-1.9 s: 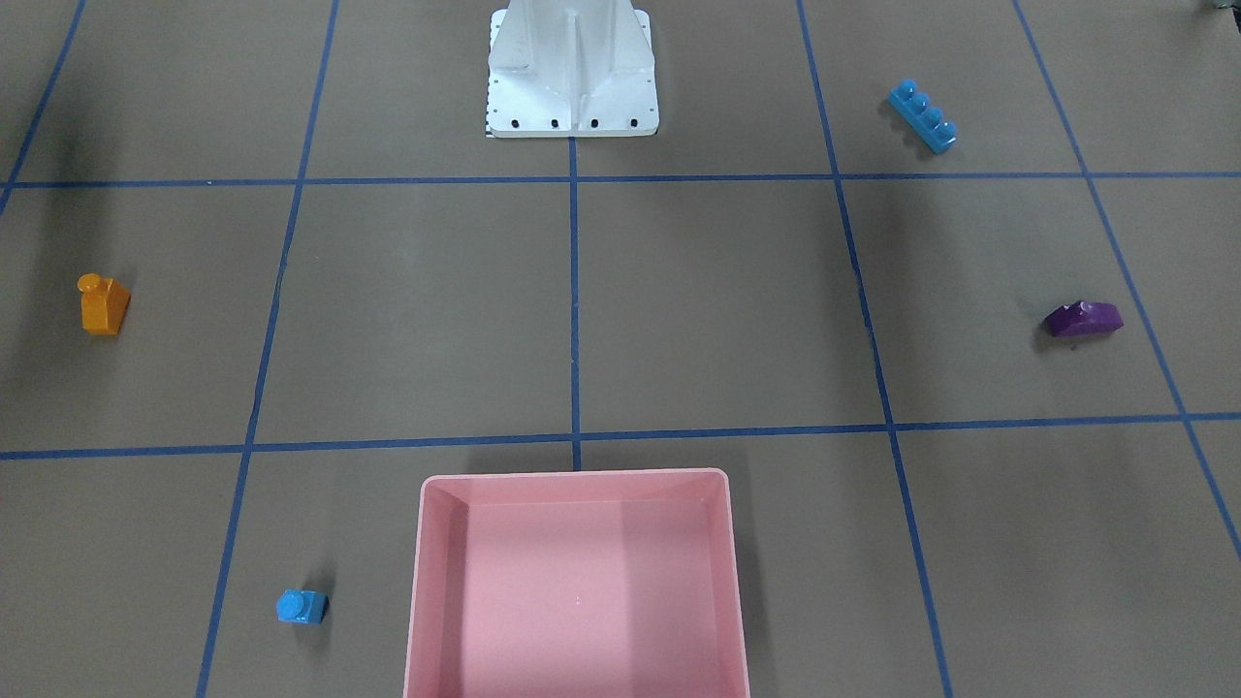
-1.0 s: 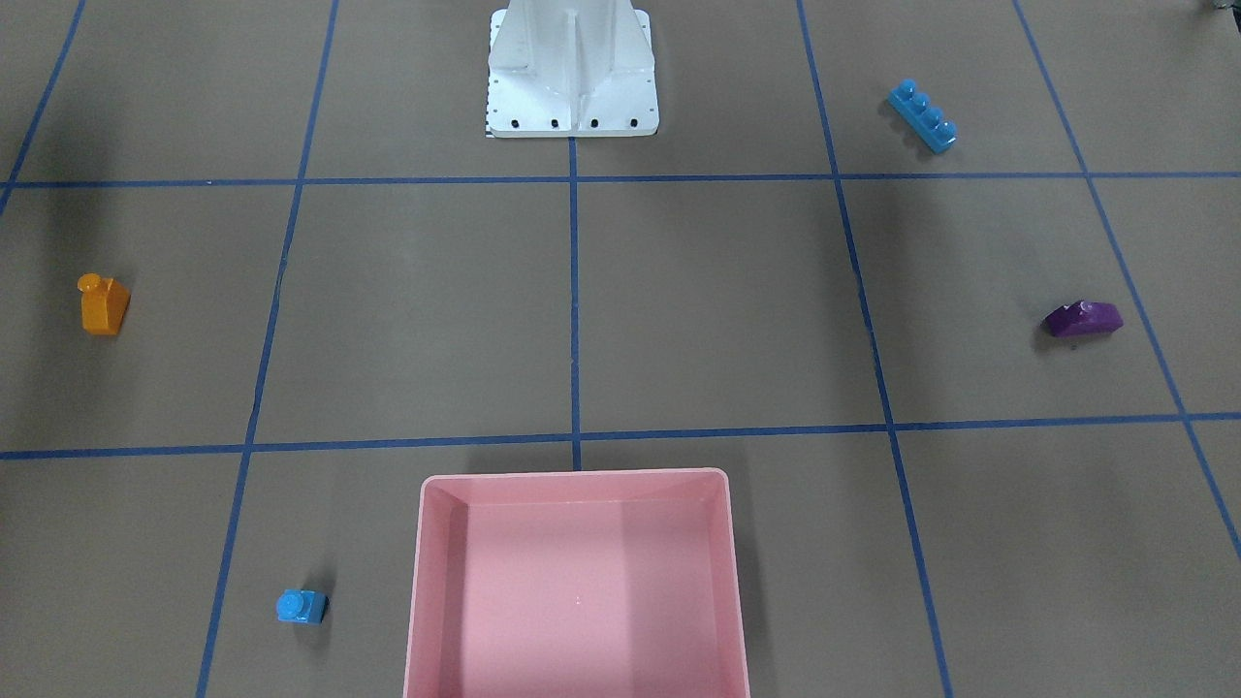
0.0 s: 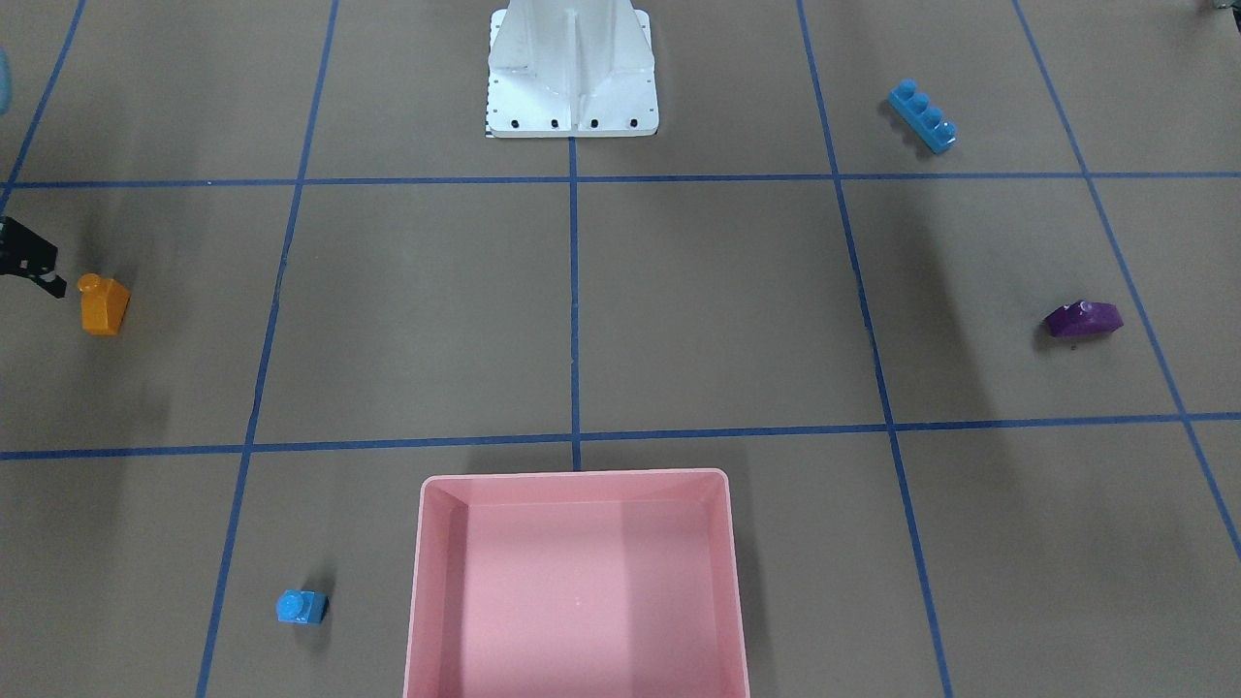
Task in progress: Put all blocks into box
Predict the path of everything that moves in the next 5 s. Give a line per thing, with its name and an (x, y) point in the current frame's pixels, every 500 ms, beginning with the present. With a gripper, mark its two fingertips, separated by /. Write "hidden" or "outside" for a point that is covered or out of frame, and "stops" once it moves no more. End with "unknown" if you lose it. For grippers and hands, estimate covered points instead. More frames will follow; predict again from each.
orange block: (103, 304) (103, 304) (103, 304) (138, 332) (207, 386) (285, 441) (382, 499) (479, 558) (522, 580) stops
robot's left gripper: outside outside outside outside outside outside outside outside outside outside/(1179, 339) (1154, 341)/(1090, 304)
robot's right gripper: (65, 295)/outside (131, 289)/(59, 295) (127, 291)/(67, 295) (132, 295)/(106, 297) (184, 351)/(156, 356) (332, 437)/(300, 440) (493, 540)/(458, 539) (527, 568)/(496, 567) (552, 563)/(481, 561) (514, 551)/(414, 553) (365, 481)/(261, 493)

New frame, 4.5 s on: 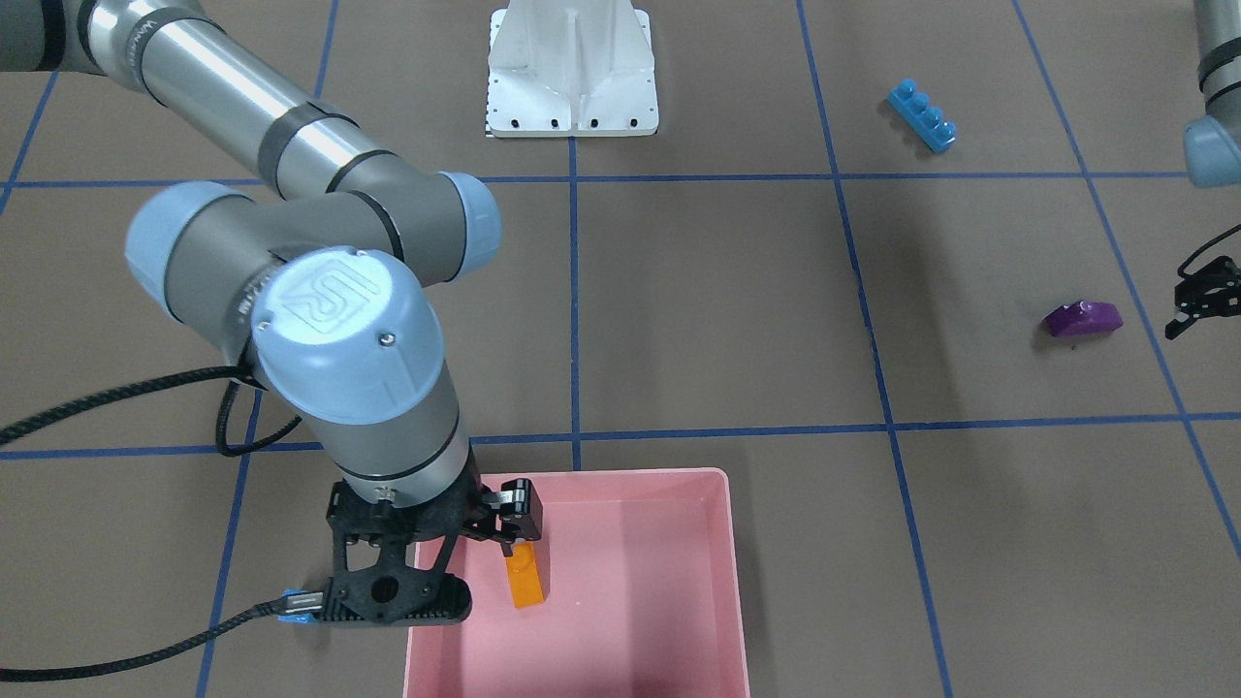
purple block: (1082, 318) (1080, 318) (1078, 318) (1076, 318) (1074, 316) (1072, 314) (1069, 318) (1065, 321) (961, 387) (837, 465) (740, 530)
robot's left gripper: outside/(1170, 336) (1145, 339)/(1083, 300) (1104, 325)/(1053, 282) (1095, 329)/(1046, 285) (1080, 331)/(1047, 297) (1080, 332)/(1048, 300) (1081, 328)/(1062, 311) (1080, 343)/(1056, 329) (1029, 396)/(1003, 385) (896, 495)/(862, 490) (769, 585)/(732, 589)
robot's right gripper: (504, 545)/(402, 548) (351, 475)/(247, 488) (301, 452)/(198, 468) (300, 452)/(197, 468) (305, 452)/(201, 467) (309, 451)/(205, 466) (300, 452)/(196, 468) (257, 464)/(150, 483) (210, 494)/(102, 516) (202, 540)/(99, 562) (211, 565)/(111, 586)

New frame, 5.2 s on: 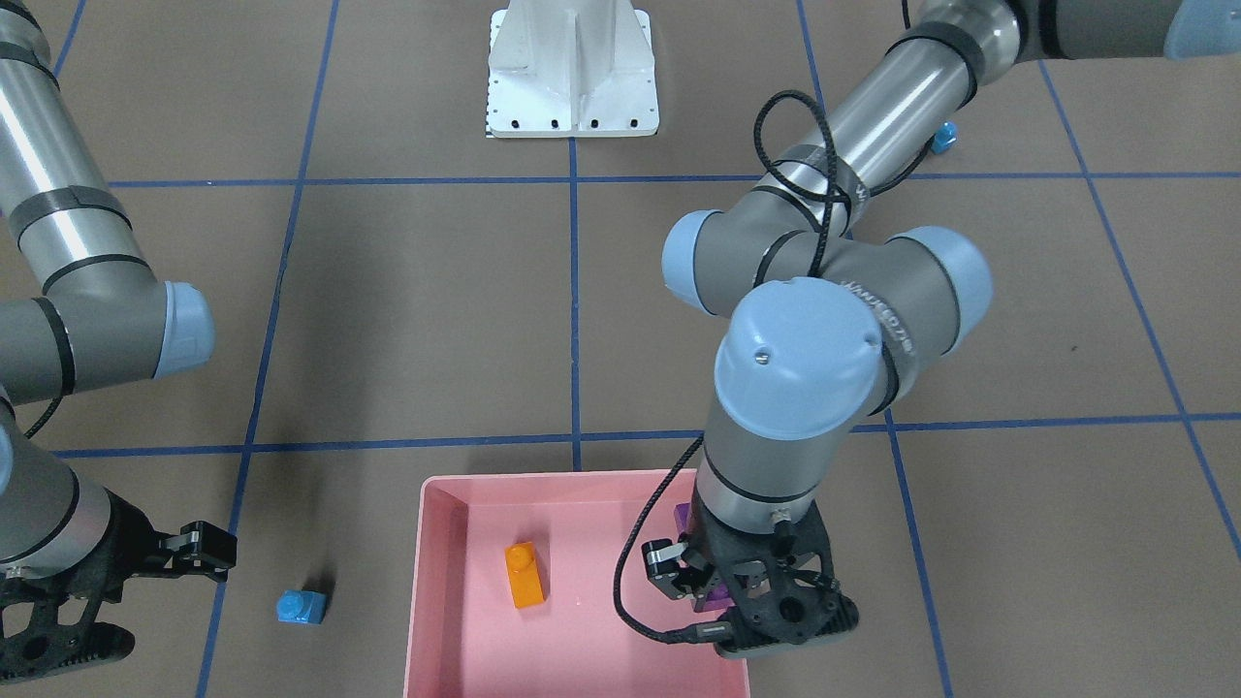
purple block: (702, 556) (667, 568) (634, 578) stops
small blue block: (301, 607) (301, 607) (301, 607) (301, 607) (302, 610) hidden hidden hidden (518, 630) stops
robot's left gripper: (734, 594)/(699, 599) (677, 590)/(643, 598) (688, 574)/(600, 591) (680, 570)/(592, 585) (677, 566)/(589, 581) (674, 562)/(585, 572) (750, 544)/(662, 538) (870, 546)/(784, 528) (901, 515)/(821, 496) (983, 412)/(911, 393) (1045, 291)/(982, 288)
robot's right gripper: (224, 573)/(126, 593) (282, 590)/(192, 601) (307, 612)/(220, 614) (340, 607)/(265, 603) (323, 609)/(290, 607) (296, 672)/(262, 670) outside (482, 649)/(447, 641) (490, 624)/(395, 606) (450, 570)/(348, 558) (377, 527)/(277, 521)

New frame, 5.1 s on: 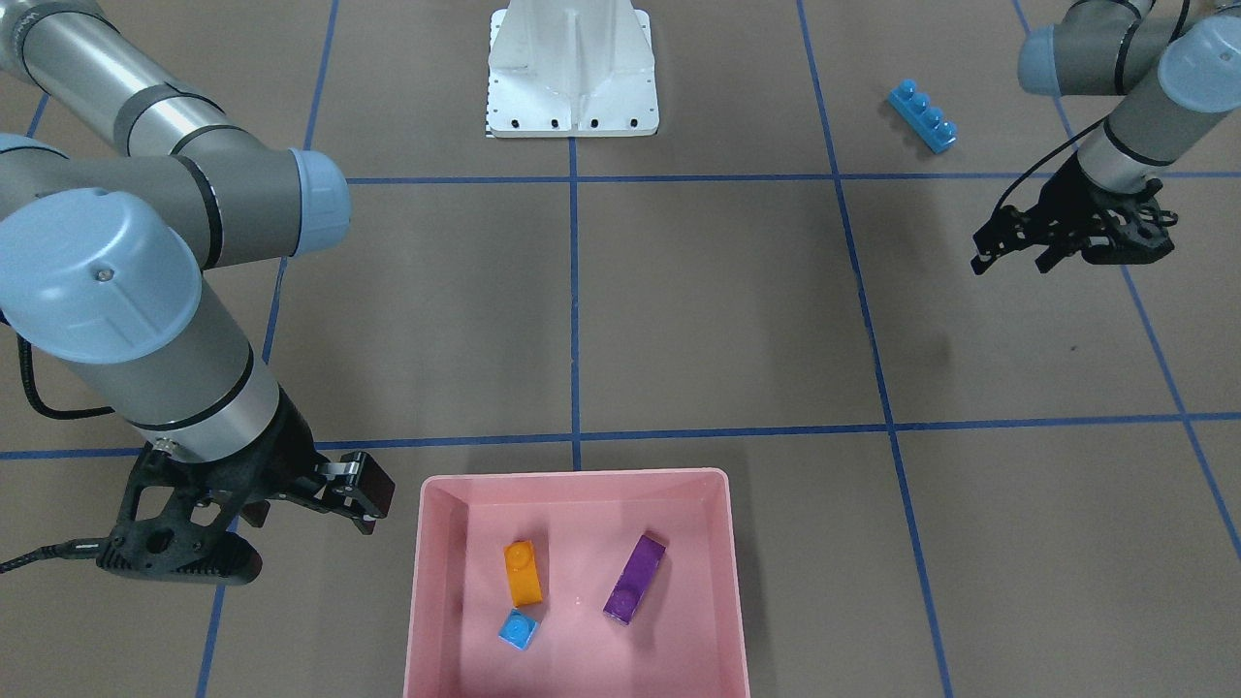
long blue block: (923, 116) (923, 116) (923, 116) (923, 116) (921, 115) (916, 111) (873, 141) (818, 181) (762, 303) (707, 441) (651, 568)
robot's left gripper: (1036, 270)/(976, 271) (985, 180)/(935, 185) (958, 134)/(907, 141) (953, 123)/(905, 130) (946, 125)/(915, 130) (935, 124)/(917, 126) (905, 119)/(889, 119) (841, 186)/(825, 184) (774, 280)/(753, 281) (696, 451)/(670, 460) (677, 572)/(650, 586)
robot's right gripper: (369, 524)/(270, 518) (358, 517)/(259, 512) (357, 514)/(258, 509) (358, 514)/(258, 510) (360, 512)/(260, 508) (361, 512)/(262, 508) (351, 515)/(251, 514) (311, 522)/(209, 525) (247, 529)/(144, 534) (197, 517)/(95, 525) (158, 470)/(58, 480)

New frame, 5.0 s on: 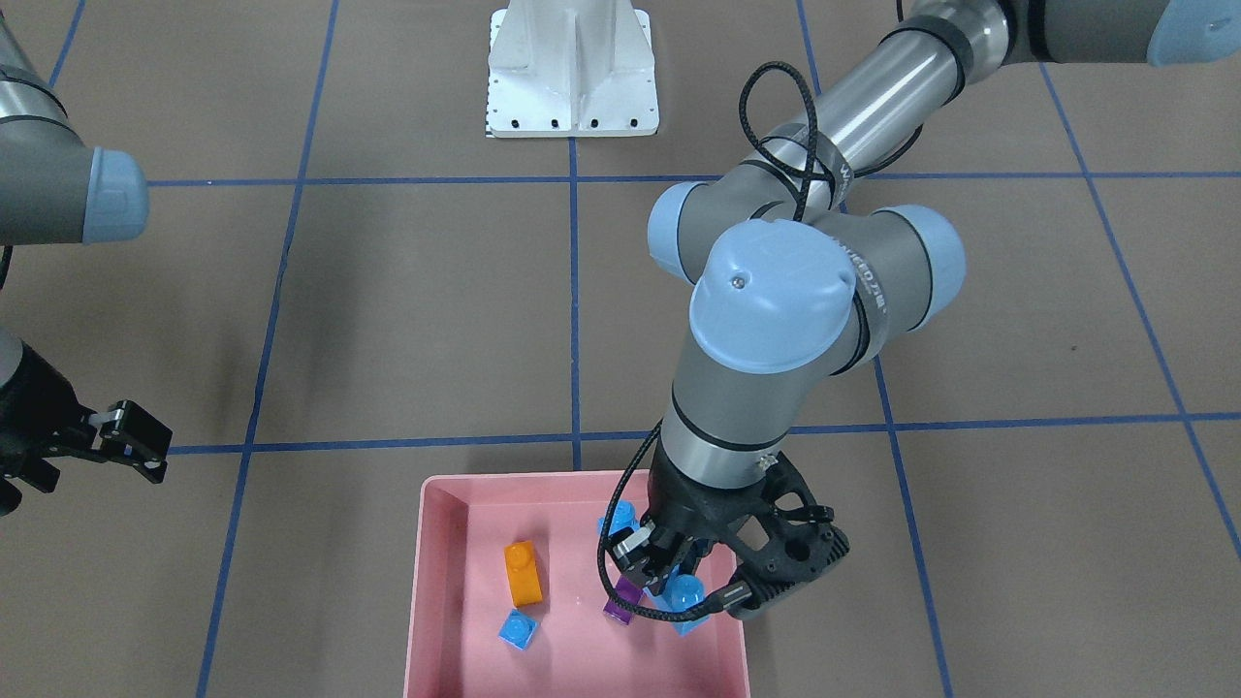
orange block: (524, 574) (511, 575) (498, 576) stops
long blue block: (655, 568) (595, 564) (539, 560) stops
robot's left gripper: (680, 569)/(652, 583) (616, 565)/(587, 580) (601, 520)/(520, 549) (677, 458)/(583, 465) (904, 466)/(810, 449) (1102, 483)/(1003, 453) (1119, 481)/(1019, 450) (1115, 480)/(1015, 448) stops
robot's right gripper: (159, 475)/(60, 484) (147, 440)/(51, 451) (99, 381)/(5, 391) (5, 274)/outside outside outside outside outside outside outside outside

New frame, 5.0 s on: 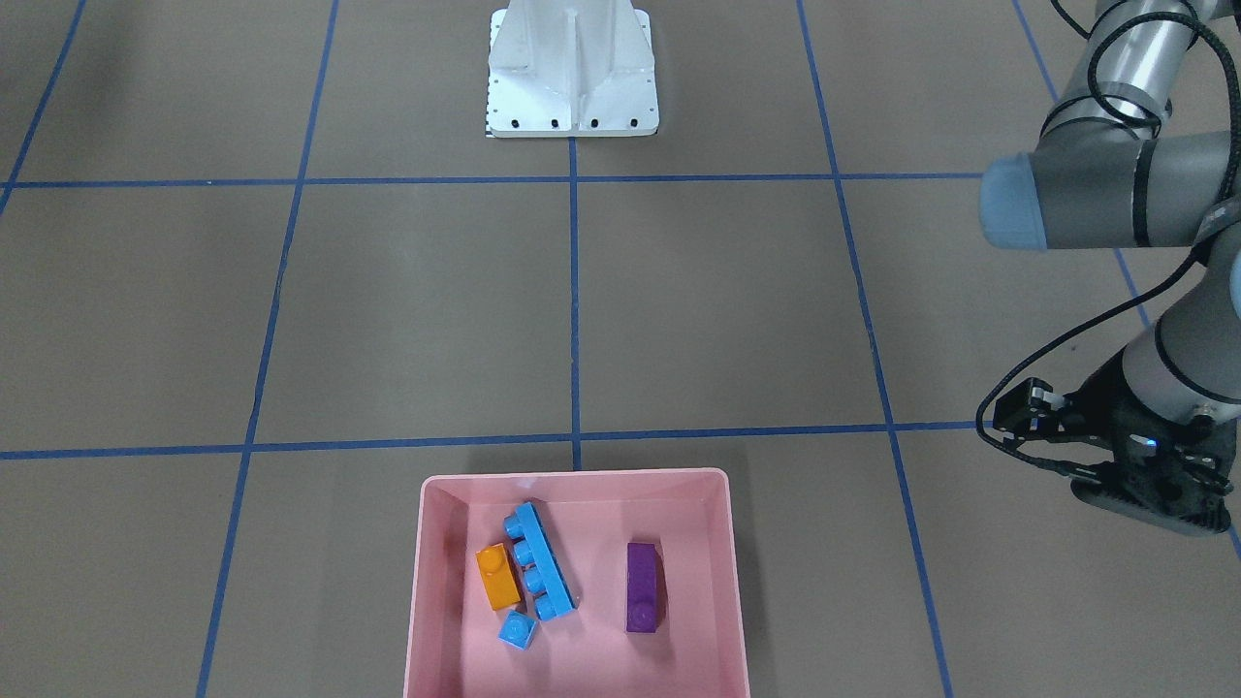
green block: hidden hidden hidden hidden hidden hidden (259, 506) (354, 570) (448, 634) (473, 660) (472, 672)
robot's left gripper: (1107, 476)/(1009, 445) (1103, 474)/(1005, 442) (1111, 460)/(1016, 431) (1144, 421)/(1053, 398) (1237, 367)/(1146, 353) outside outside outside outside outside outside
robot's right gripper: outside outside outside outside outside (116, 452)/(78, 454) (336, 502)/(299, 499) (483, 567)/(449, 563) (500, 581)/(439, 577) (415, 594)/(317, 593) (178, 524)/(71, 535)

